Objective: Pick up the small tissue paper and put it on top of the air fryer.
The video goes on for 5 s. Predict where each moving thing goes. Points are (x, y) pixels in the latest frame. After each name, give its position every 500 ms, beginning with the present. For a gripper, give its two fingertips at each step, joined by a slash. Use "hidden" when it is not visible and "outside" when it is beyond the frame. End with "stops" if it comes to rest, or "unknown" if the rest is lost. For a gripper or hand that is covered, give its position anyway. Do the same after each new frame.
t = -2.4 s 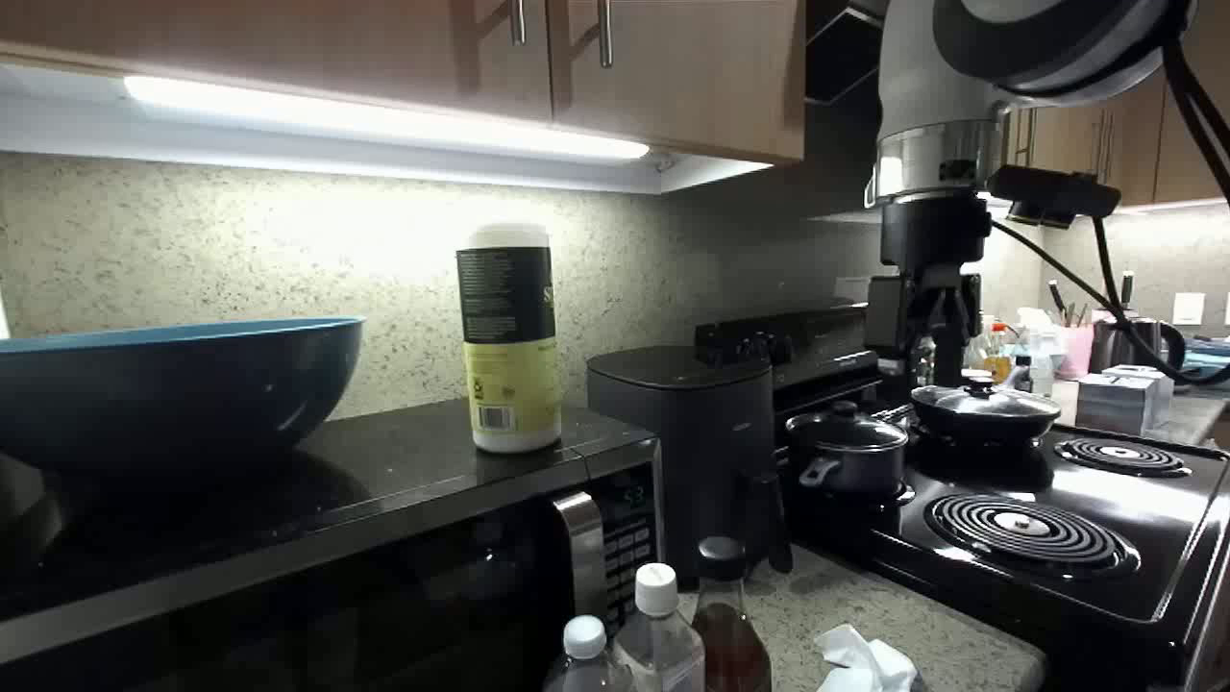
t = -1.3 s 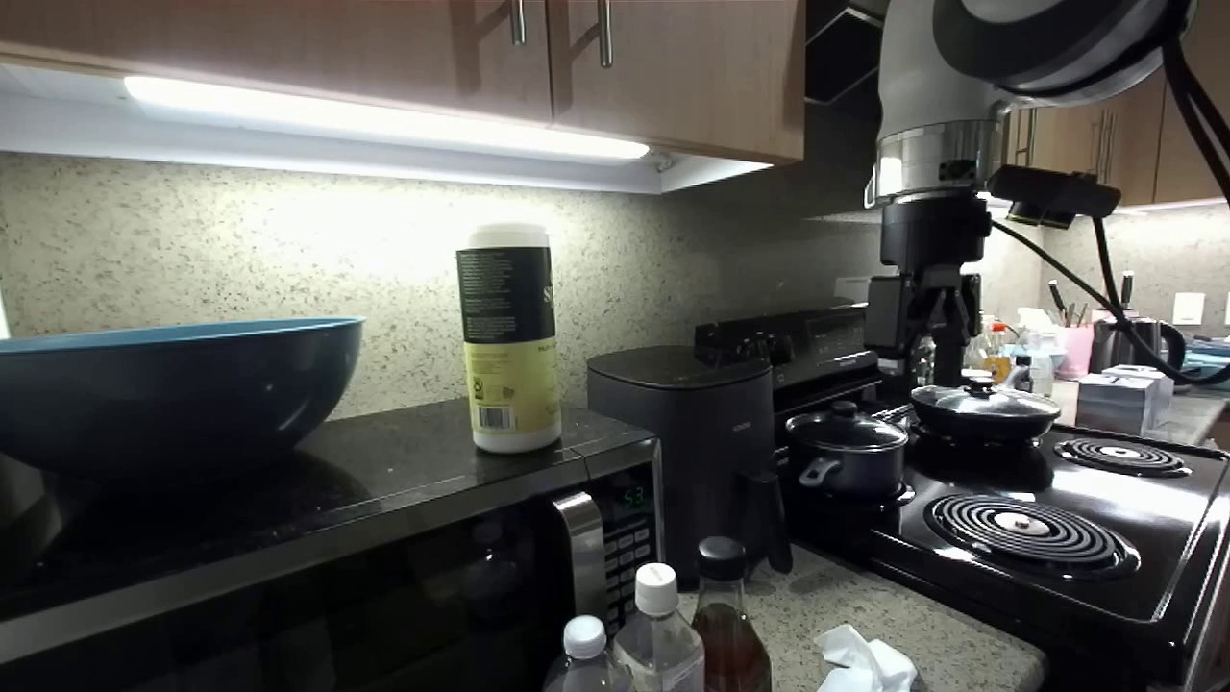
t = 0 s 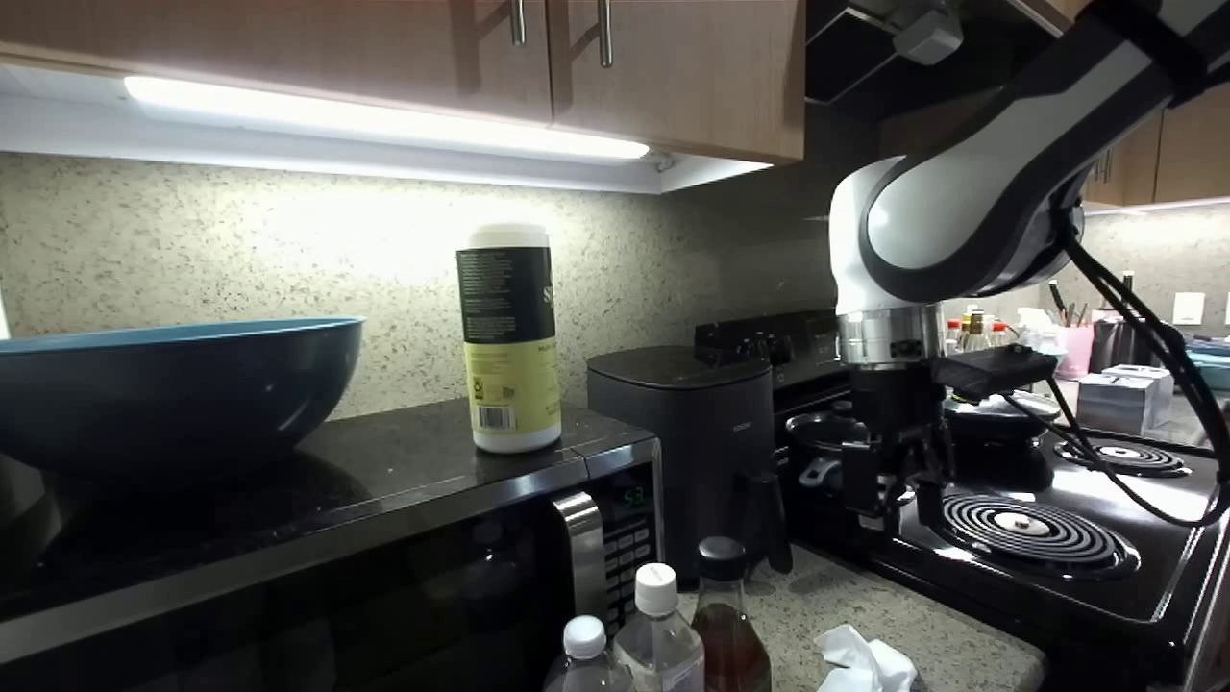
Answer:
white tissue paper: (863, 669) (863, 669) (863, 669) (863, 669) (863, 669) (863, 670) (864, 671) (865, 673) (859, 663) (821, 590) (799, 555)
gripper: (932, 526)/(883, 553) (937, 550)/(889, 580) (936, 600)/(890, 638) (930, 611)/(886, 651) (908, 631)/(870, 677) (895, 628)/(856, 669) (880, 651)/(858, 671) (871, 664)/(869, 666) (868, 658)/(864, 661) (839, 554)/(835, 556) (842, 560)/(838, 563)

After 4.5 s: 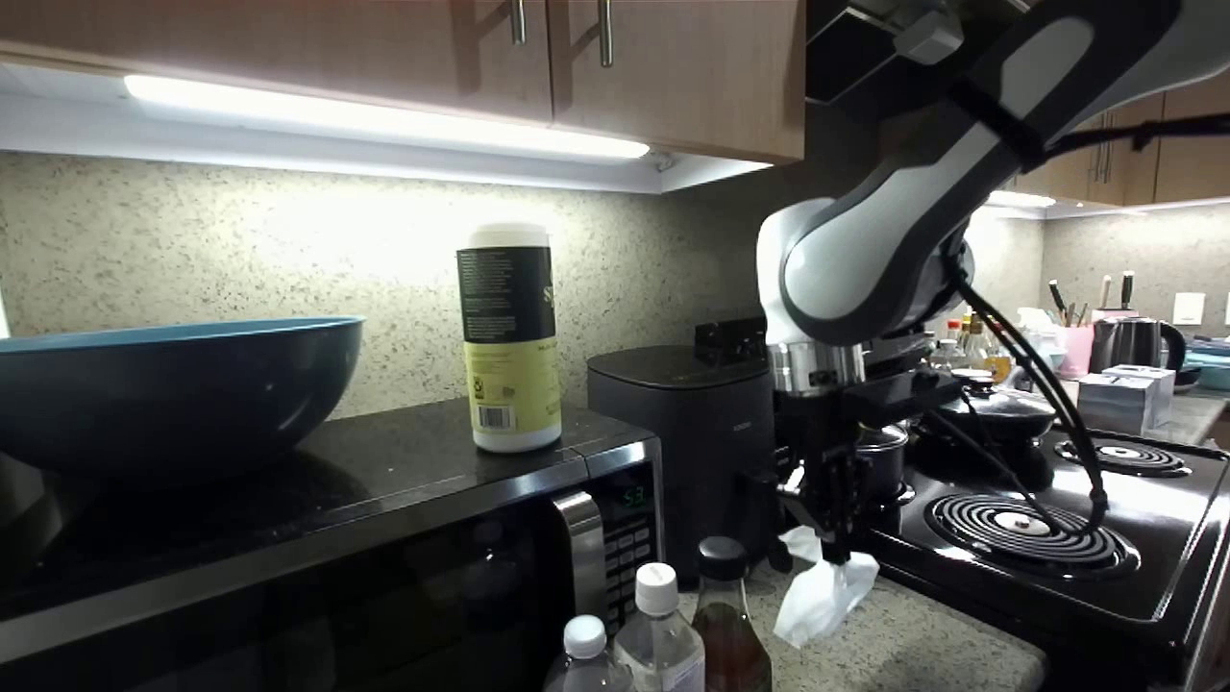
white tissue paper: (823, 592) (801, 557) (779, 518) (757, 449) (735, 381) (716, 335) (717, 359) (731, 359) (736, 359) (725, 355) (707, 352)
gripper: (840, 561)/(836, 563) (842, 560)/(838, 562) (787, 475)/(783, 477) (744, 368)/(740, 370) (733, 355)/(728, 356) (728, 305)/(724, 306) (727, 362)/(723, 362) (757, 359)/(752, 360) (746, 354)/(742, 355) (739, 357)/(734, 357) (728, 337)/(724, 337)

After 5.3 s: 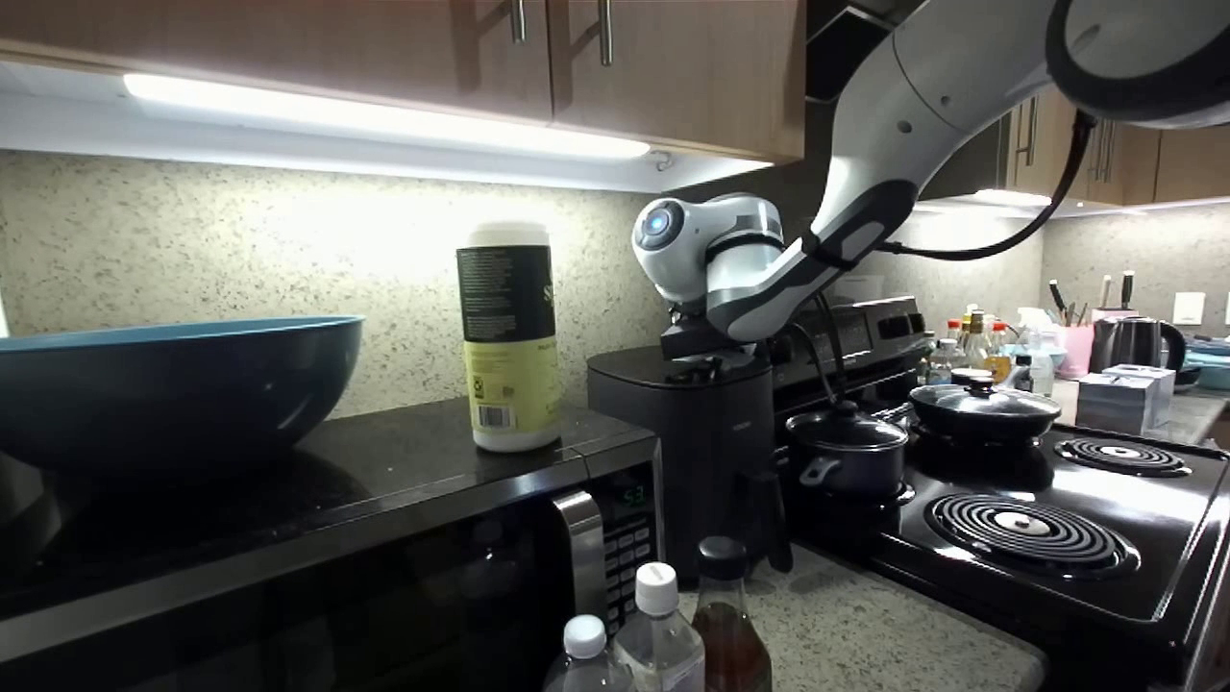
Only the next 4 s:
white tissue paper: (694, 352) (662, 349) (632, 348) (617, 349) stops
gripper: (721, 332)/(717, 332) (668, 336)/(664, 337) (614, 354)/(611, 354) (596, 359)/(593, 359) (605, 361)/(600, 360) (635, 333)/(631, 333) (650, 355)/(646, 355) (715, 331)/(710, 332) (760, 309)/(727, 311)

